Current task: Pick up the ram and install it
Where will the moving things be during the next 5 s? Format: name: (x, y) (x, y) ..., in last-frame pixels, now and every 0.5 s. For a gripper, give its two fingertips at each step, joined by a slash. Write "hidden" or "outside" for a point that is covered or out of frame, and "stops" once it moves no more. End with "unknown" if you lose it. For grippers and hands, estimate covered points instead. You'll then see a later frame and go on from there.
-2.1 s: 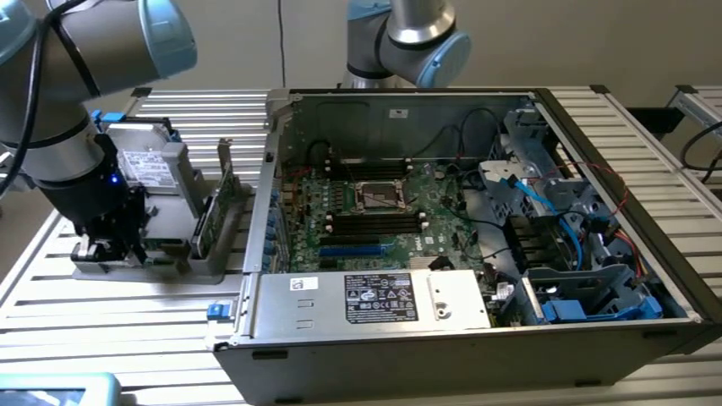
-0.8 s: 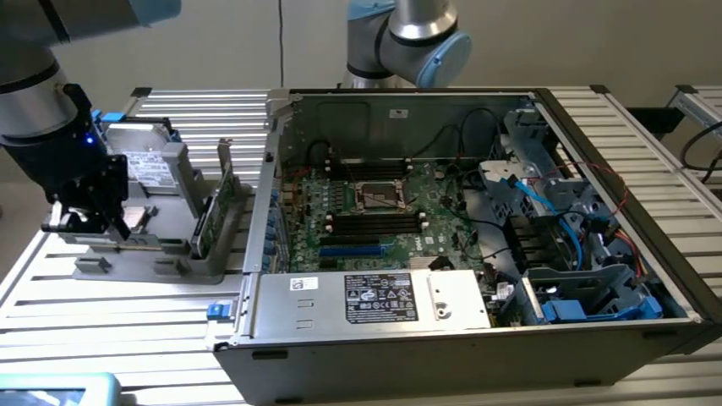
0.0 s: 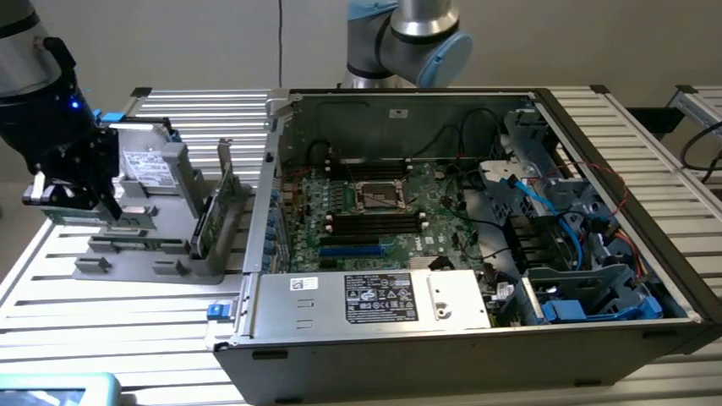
green RAM stick: (99, 219) (100, 206) (108, 196) (121, 187) (137, 180) (153, 172) (168, 165) (184, 157) (204, 155) (225, 154) (247, 153)
gripper: (112, 216)/(111, 217) (114, 203)/(113, 204) (121, 190)/(120, 191) (138, 184)/(137, 185) (155, 178)/(154, 179) (167, 166)/(166, 167) (181, 155)/(180, 157) (201, 151)/(201, 152) (224, 151)/(223, 152) (246, 151)/(245, 152) (267, 150)/(267, 152)

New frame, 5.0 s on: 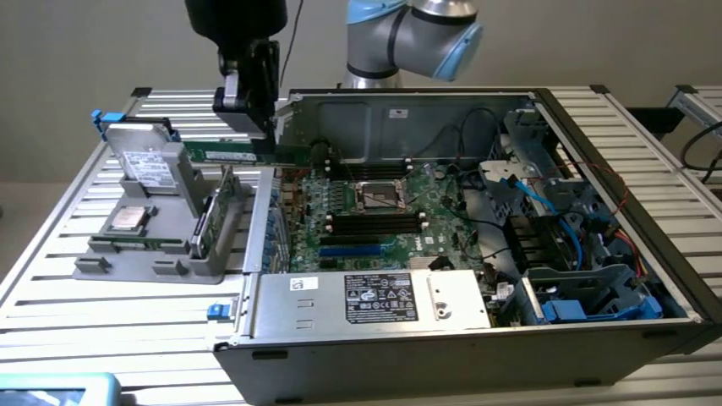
green RAM stick: (247, 153) (269, 153) (291, 152) (312, 151) (333, 151) (355, 150) (369, 150) (376, 149) (380, 148) stops
gripper: (267, 150)/(267, 152) (289, 150)/(289, 151) (311, 149)/(311, 151) (333, 148)/(332, 150) (354, 148)/(354, 149) (375, 147)/(375, 148) (387, 147)/(387, 148) (395, 146)/(395, 147) (398, 143)/(398, 144) stops

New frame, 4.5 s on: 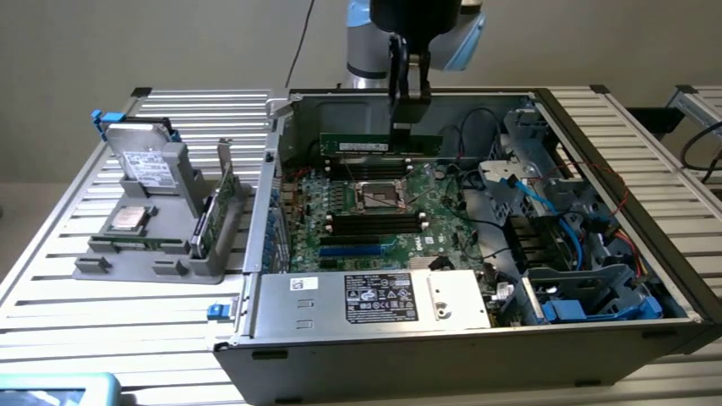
gripper: (398, 140)/(398, 142) (400, 139)/(400, 140) (401, 139)/(402, 140) (402, 135)/(402, 136) (401, 130)/(401, 131) stops

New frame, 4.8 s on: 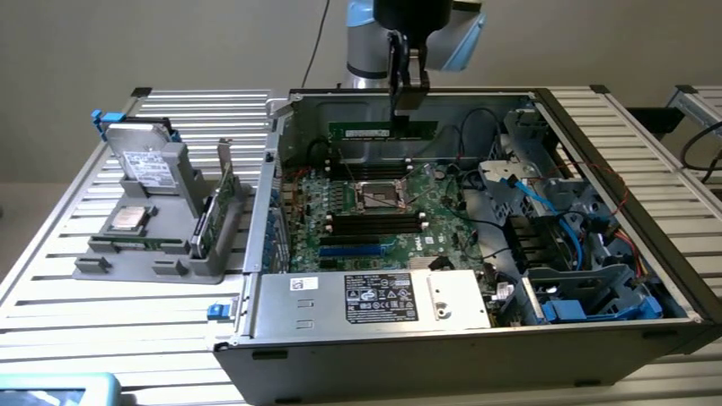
green RAM stick: (384, 132) (384, 135) (384, 138) (382, 142) (382, 146) (381, 149) (380, 151) (380, 155) (379, 158) stops
gripper: (398, 127)/(398, 128) (398, 128)/(398, 129) (398, 132)/(398, 133) (398, 137)/(398, 138) (398, 141)/(398, 142) (396, 145)/(396, 146) (396, 146)/(396, 147) (395, 149)/(396, 150) (394, 154)/(395, 155) (394, 158)/(394, 159) (393, 160)/(393, 161)

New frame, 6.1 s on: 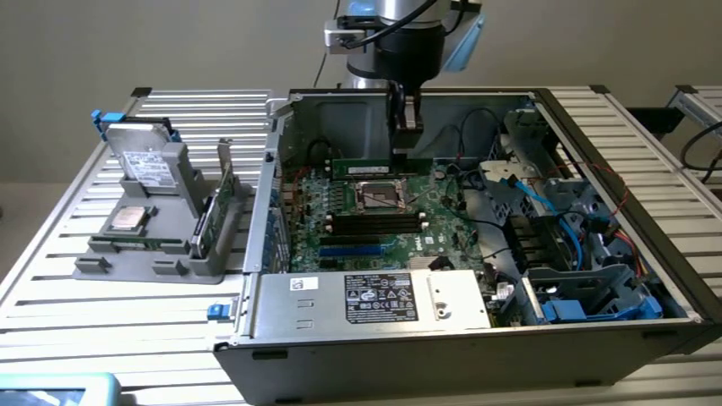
green RAM stick: (382, 168) (382, 171) (381, 174) (381, 178) (381, 183) (380, 187) (380, 191) (380, 194) (380, 198) (380, 202) (380, 204)
gripper: (397, 164)/(397, 165) (396, 166)/(396, 167) (396, 170)/(396, 171) (395, 175)/(395, 176) (394, 179)/(394, 180) (394, 184)/(394, 185) (393, 188)/(393, 189) (393, 192)/(393, 193) (393, 195)/(393, 196) stops

